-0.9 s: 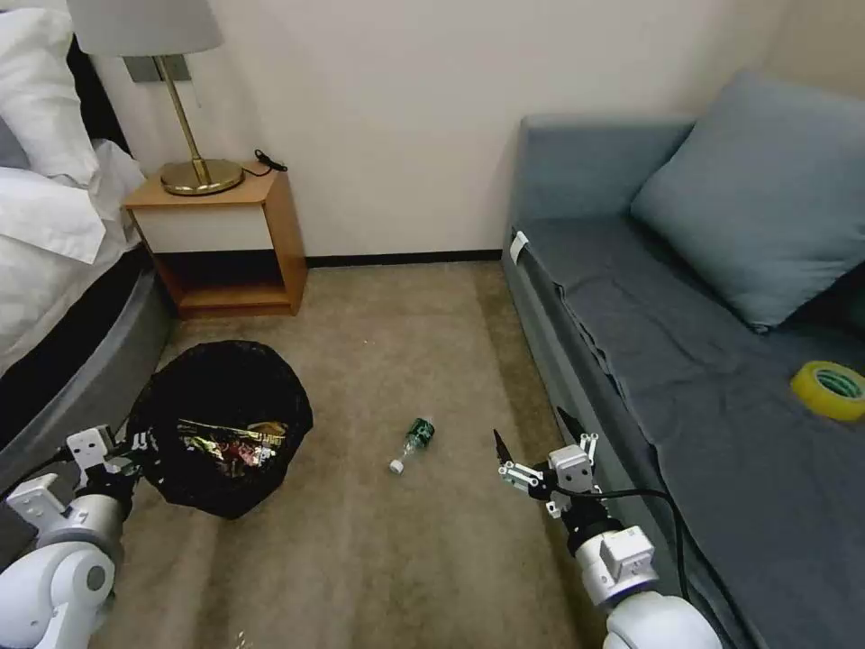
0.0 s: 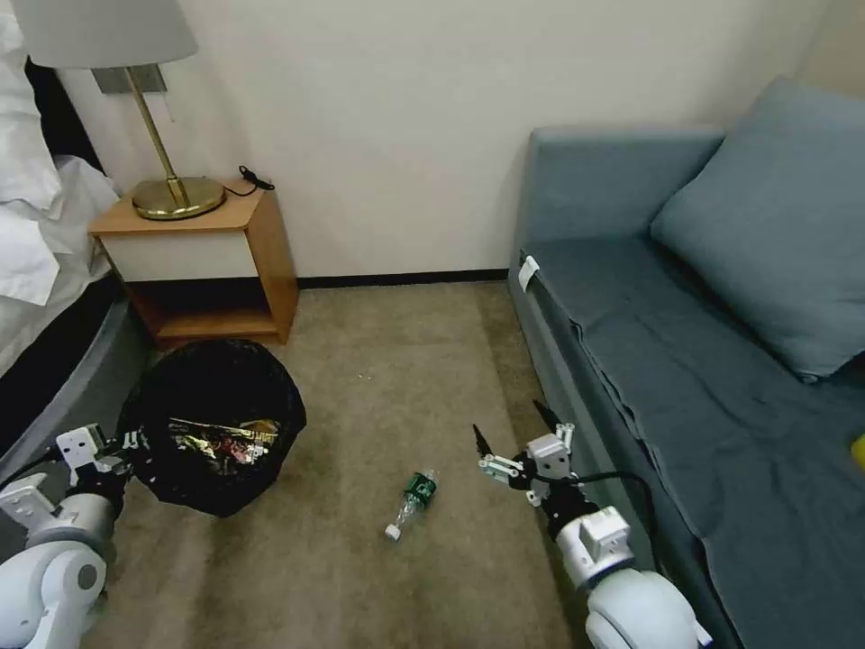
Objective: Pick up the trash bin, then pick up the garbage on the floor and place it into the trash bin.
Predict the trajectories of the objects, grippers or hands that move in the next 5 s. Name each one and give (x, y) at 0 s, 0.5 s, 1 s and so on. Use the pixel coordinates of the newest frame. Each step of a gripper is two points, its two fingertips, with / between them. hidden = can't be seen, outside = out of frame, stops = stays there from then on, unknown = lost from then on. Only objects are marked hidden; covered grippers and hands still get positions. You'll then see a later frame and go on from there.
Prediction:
trash bin with black liner: (212, 427) (226, 426) (216, 432) (207, 437) (208, 439) (207, 442) (203, 446) (203, 443) (232, 447) (258, 450) (267, 451)
clear plastic bottle with green label: (412, 504) (412, 512) (412, 512) hidden hidden hidden hidden hidden (386, 341) (293, 308) (246, 357)
robot's left gripper: (140, 420)/(143, 419) (174, 414)/(176, 413) (146, 430)/(148, 429) (135, 433)/(138, 432) (141, 434)/(143, 432) (140, 439)/(143, 437) (134, 442)/(137, 441) (134, 440)/(136, 439) (168, 444)/(170, 443) (199, 438)/(201, 437) (217, 440)/(219, 439)
robot's right gripper: (537, 406)/(478, 430) (457, 415)/(407, 433) (408, 470)/(359, 469) (423, 498)/(375, 497) (434, 506)/(388, 505) (438, 509)/(394, 509) (422, 510)/(399, 511) (421, 494)/(413, 495) (406, 357)/(398, 358) (285, 292)/(275, 297) (257, 414)/(248, 421)

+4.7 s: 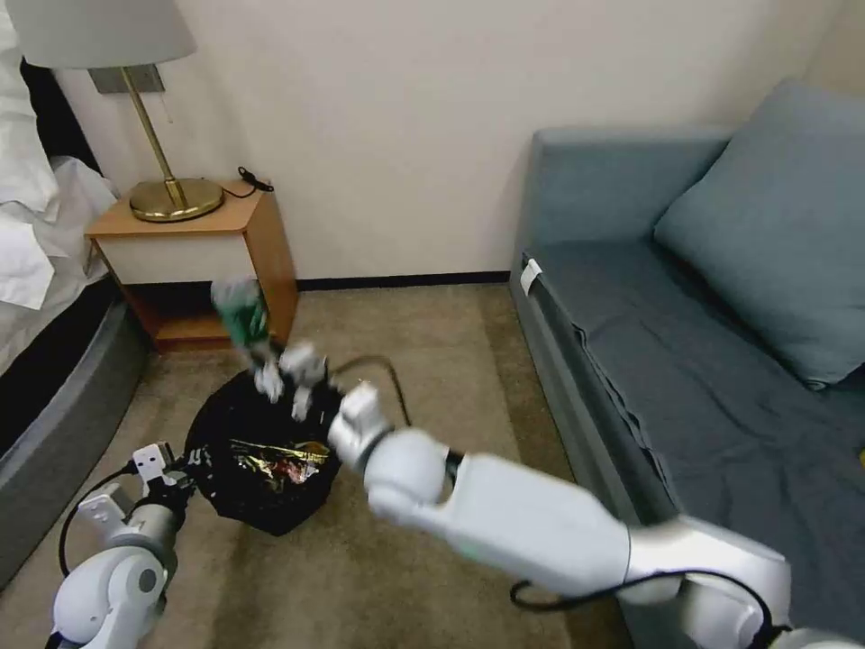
trash bin with black liner: (265, 450) (269, 451) (273, 452) (276, 456) (276, 462) (280, 461) stops
clear plastic bottle with green label: (245, 324) (247, 379) (250, 434) (253, 471) (258, 483) (264, 480) (269, 472) stops
robot's left gripper: (207, 439)/(209, 438) (220, 441)/(223, 440) (218, 442)/(220, 441) (214, 459)/(216, 457) (218, 477)/(219, 476) (210, 470)/(230, 458) (193, 433)/(247, 421) (193, 425)/(261, 413) (206, 445)/(276, 433) (218, 445)/(287, 436) (218, 446)/(287, 436)
robot's right gripper: (262, 343)/(253, 350) (264, 428)/(255, 437) (299, 416)/(268, 446) (330, 348)/(276, 386) (471, 313)/(414, 332) (567, 332)/(506, 336) (590, 383)/(526, 388) (596, 413)/(530, 420) (588, 412)/(522, 417) stops

